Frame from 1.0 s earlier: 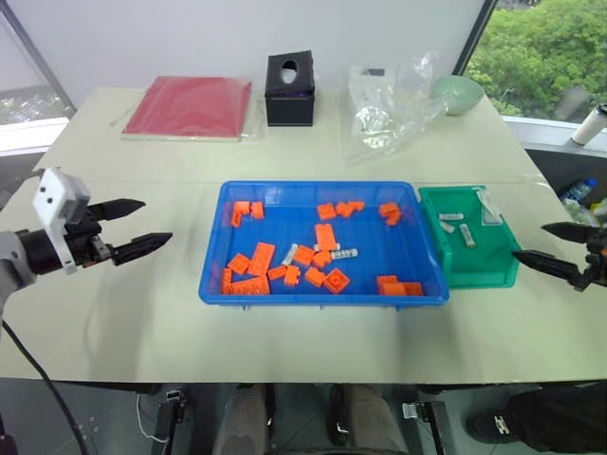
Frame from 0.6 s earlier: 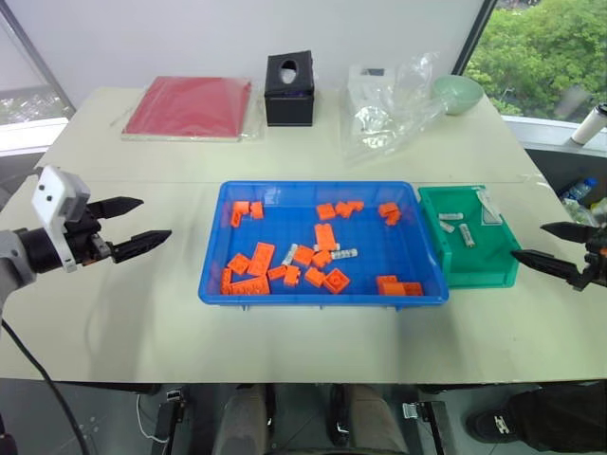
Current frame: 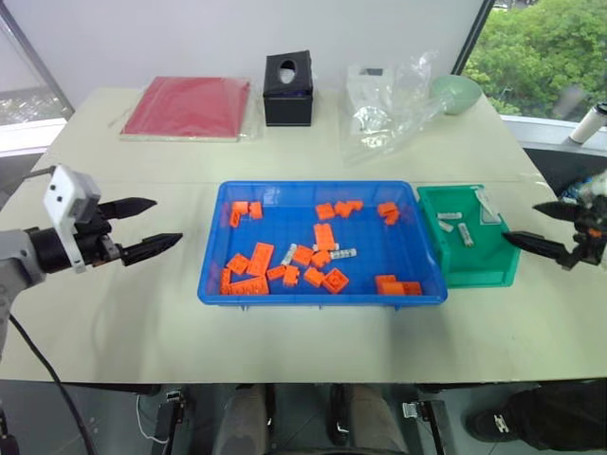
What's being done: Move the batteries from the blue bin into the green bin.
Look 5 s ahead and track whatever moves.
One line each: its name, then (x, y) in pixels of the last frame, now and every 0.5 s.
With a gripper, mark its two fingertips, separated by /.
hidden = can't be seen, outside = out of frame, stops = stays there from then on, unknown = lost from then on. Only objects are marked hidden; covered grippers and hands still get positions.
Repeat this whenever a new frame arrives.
white battery: (289, 254) (284, 255) (284, 255) (283, 256) (278, 257) (377, 193) (445, 181) hidden hidden hidden (473, 258)
white battery: (342, 254) (338, 253) (338, 253) (336, 253) (340, 253) (345, 254) (343, 253) (343, 253) (341, 253) (351, 239) (377, 204)
white battery: (326, 247) (321, 246) hidden hidden hidden (337, 237) (333, 236) stops
square orange brick: (303, 255) (298, 255) (298, 256) (295, 255) (311, 258) (318, 259) stops
small orange brick: (321, 259) (316, 258) (316, 258) hidden (327, 268) (334, 270) stops
left gripper: (157, 202)/(183, 234) (210, 215)/(227, 257) (215, 225)/(231, 269) (211, 235)/(229, 281) (210, 228)/(230, 275) (227, 226)/(244, 272) (239, 222)/(253, 266) (245, 221)/(259, 265) (240, 221)/(254, 266) (236, 221)/(251, 266) (240, 215)/(254, 260)
right gripper: (532, 207)/(502, 233) (362, 181)/(350, 223) (280, 210)/(286, 253) (271, 233)/(285, 272) (276, 250)/(278, 262) (377, 189)/(374, 198) (425, 185)/(417, 200) (370, 197)/(360, 232) (344, 224)/(341, 259) (354, 224)/(352, 251) (381, 200)/(377, 210)

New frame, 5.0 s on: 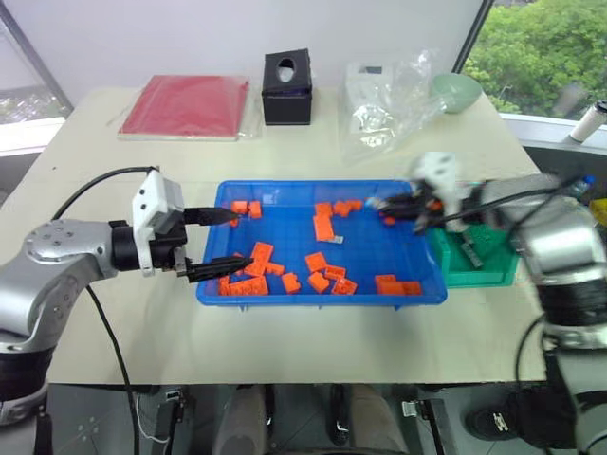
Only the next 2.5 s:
white battery: (377, 204) (454, 245) hidden hidden (451, 255) (451, 255)
white battery: (330, 238) (329, 238) (328, 238) (332, 239) (392, 186) (447, 227)
long orange brick: (323, 227) (322, 227) (321, 227) (319, 227) (338, 208) (326, 218)
left gripper: (240, 215)/(254, 260) (248, 213)/(261, 255) (249, 215)/(263, 259) (234, 212)/(251, 257) (245, 210)/(259, 255) (256, 210)/(267, 255)
right gripper: (381, 200)/(377, 210) (477, 203)/(449, 224) (342, 212)/(327, 236) (330, 233)/(322, 244) (397, 185)/(392, 193) (472, 214)/(445, 230)

